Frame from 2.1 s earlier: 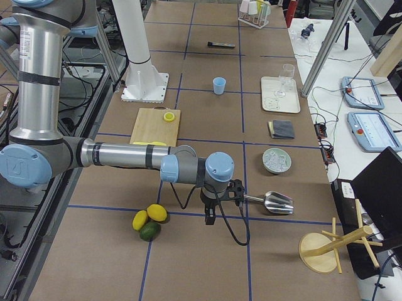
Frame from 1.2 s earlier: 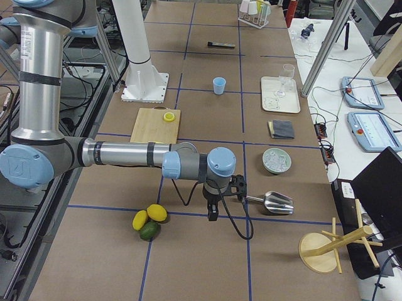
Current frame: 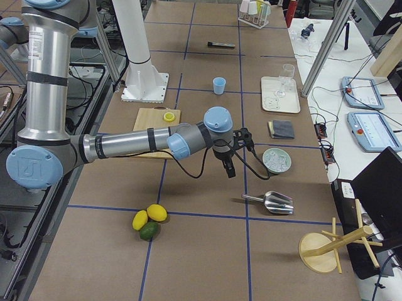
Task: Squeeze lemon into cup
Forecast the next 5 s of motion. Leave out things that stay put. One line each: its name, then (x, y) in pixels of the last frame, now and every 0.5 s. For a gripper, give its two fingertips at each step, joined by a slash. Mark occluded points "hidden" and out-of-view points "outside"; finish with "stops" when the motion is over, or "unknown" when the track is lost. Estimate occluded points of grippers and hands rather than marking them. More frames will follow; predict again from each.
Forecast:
robot's right gripper: (224, 155)/(230, 174) (213, 125)/(217, 141) (197, 115)/(199, 129) (185, 109)/(187, 122) (177, 102)/(179, 113) (173, 106)/(175, 116) (172, 110)/(174, 120) (169, 112)/(171, 123) stops

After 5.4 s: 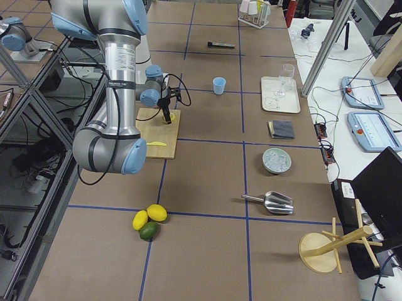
yellow lemon slice: (169, 116) (170, 116) (170, 115) (173, 114) (176, 112) (179, 108) (184, 98) (192, 88) (202, 80) (213, 73) (219, 72)
robot's right gripper: (168, 114)/(170, 124) (168, 114)/(170, 122) (169, 114)/(171, 121) (171, 113)/(172, 120) (174, 111)/(175, 117) (177, 106)/(178, 112) (183, 95)/(183, 101) (189, 84)/(190, 90) (202, 76)/(203, 81) (215, 69)/(215, 74) (220, 67)/(220, 72)

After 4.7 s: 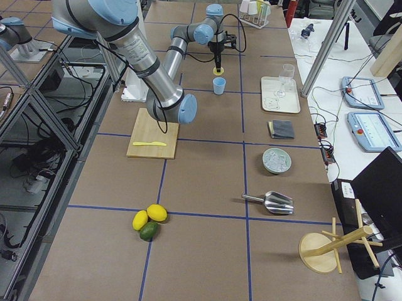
robot's left gripper: outside outside outside outside outside outside outside outside outside (235, 2)/(231, 7) (245, 6)/(240, 10)
robot's right gripper: (218, 67)/(218, 72) (220, 68)/(220, 73) (222, 70)/(222, 74) (221, 72)/(221, 76) (220, 70)/(220, 78) (219, 68)/(220, 77) (223, 80)/(228, 89) (234, 121)/(245, 132) (224, 174)/(233, 192) (210, 192)/(215, 213) (204, 193)/(209, 215)

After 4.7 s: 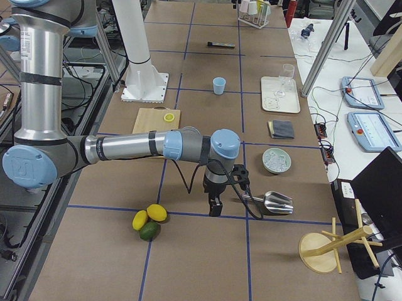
metal muddler with black tip: (221, 45) (221, 45) (221, 45) (221, 45) (221, 45) (221, 45) (221, 45) (221, 44) (222, 42) (223, 40) (228, 36)
robot's left gripper: (239, 4)/(234, 9) (247, 6)/(242, 11) (242, 16)/(239, 21) (235, 29)/(235, 35) (234, 37)/(232, 43) (232, 42)/(230, 46) (231, 43)/(230, 48) (231, 44)/(230, 48) (230, 46)/(230, 48) (233, 43)/(231, 44) (238, 37)/(236, 39)
robot's right gripper: (207, 193)/(212, 214) (202, 195)/(206, 216) stops

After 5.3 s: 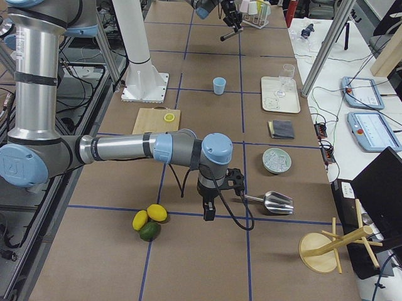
metal muddler with black tip: (231, 34) (232, 38) (232, 41) (229, 52) (226, 62) (224, 67) (223, 67) (222, 67) (222, 66) (223, 63) (225, 57)
robot's left gripper: (240, 32)/(237, 33) (243, 25)/(239, 26) (238, 32)/(234, 33) (233, 46)/(229, 47) (230, 57)/(226, 58) (229, 63)/(225, 64) (227, 67)/(223, 68) (226, 64)/(222, 65) (227, 57)/(223, 58) (230, 57)/(227, 58) (235, 56)/(232, 58)
robot's right gripper: (204, 195)/(207, 218) (203, 195)/(206, 218) (202, 196)/(205, 219) (201, 198)/(203, 220) (200, 199)/(202, 222) (200, 200)/(201, 223) stops

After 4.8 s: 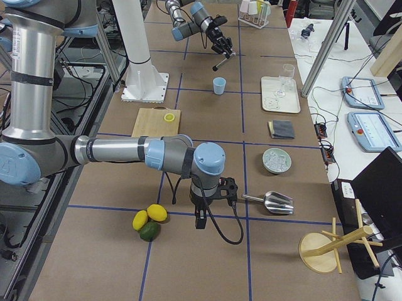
metal muddler with black tip: (224, 61) (227, 48) (224, 41) (222, 39) (220, 42) stops
robot's left gripper: (233, 57)/(229, 59) (237, 49)/(235, 51) (235, 42)/(233, 44) (231, 41)/(230, 43) (229, 42)/(229, 45) (229, 44)/(229, 46) (229, 44)/(229, 47) (230, 39)/(229, 48) (240, 23)/(237, 32) outside/(239, 3) outside
robot's right gripper: (198, 201)/(199, 225) (201, 201)/(202, 224) (205, 196)/(206, 218) (208, 190)/(209, 211) stops

